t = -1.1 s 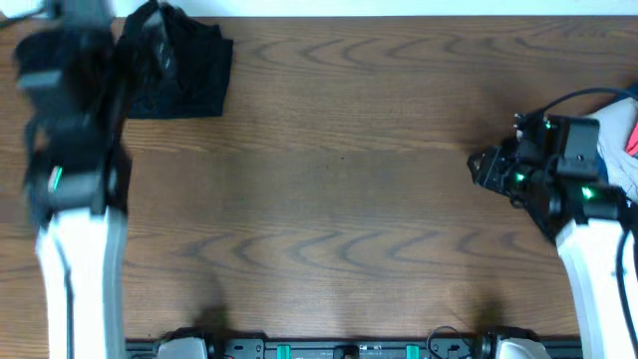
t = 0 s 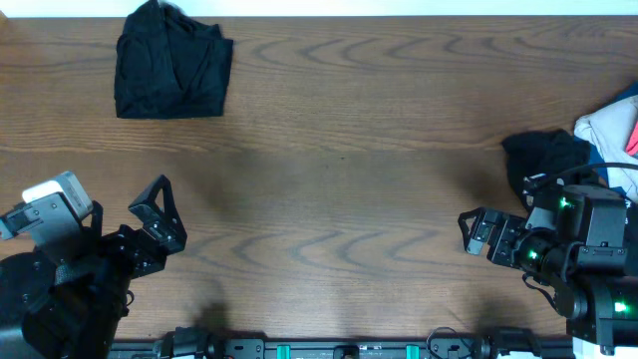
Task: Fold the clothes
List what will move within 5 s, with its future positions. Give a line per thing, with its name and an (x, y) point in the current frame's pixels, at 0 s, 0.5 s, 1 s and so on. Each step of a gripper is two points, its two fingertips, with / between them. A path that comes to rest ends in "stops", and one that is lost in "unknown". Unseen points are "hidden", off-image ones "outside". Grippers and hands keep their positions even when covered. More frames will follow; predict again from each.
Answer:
robot's left gripper: (100, 200)/(164, 179) (100, 200)/(164, 179) (100, 200)/(164, 178) (101, 200)/(164, 179) (101, 200)/(164, 179) (101, 200)/(164, 179) (101, 200)/(164, 179) (101, 201)/(164, 179) (101, 201)/(165, 179) (141, 204)/(198, 188) (179, 196)/(228, 193)
robot's right gripper: (463, 216)/(513, 230) (463, 216)/(513, 230) (469, 198)/(520, 210) (450, 206)/(501, 202) (448, 199)/(501, 187) (449, 202)/(504, 190) (460, 201)/(516, 197) stops

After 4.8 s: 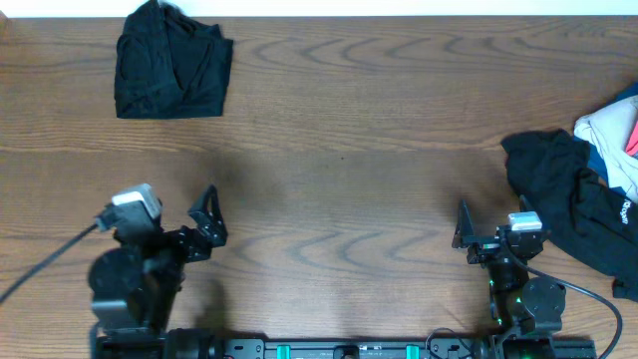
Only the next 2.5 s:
robot's left gripper: (163, 197)/(214, 187) (189, 203)/(237, 204) (181, 199)/(234, 204) stops

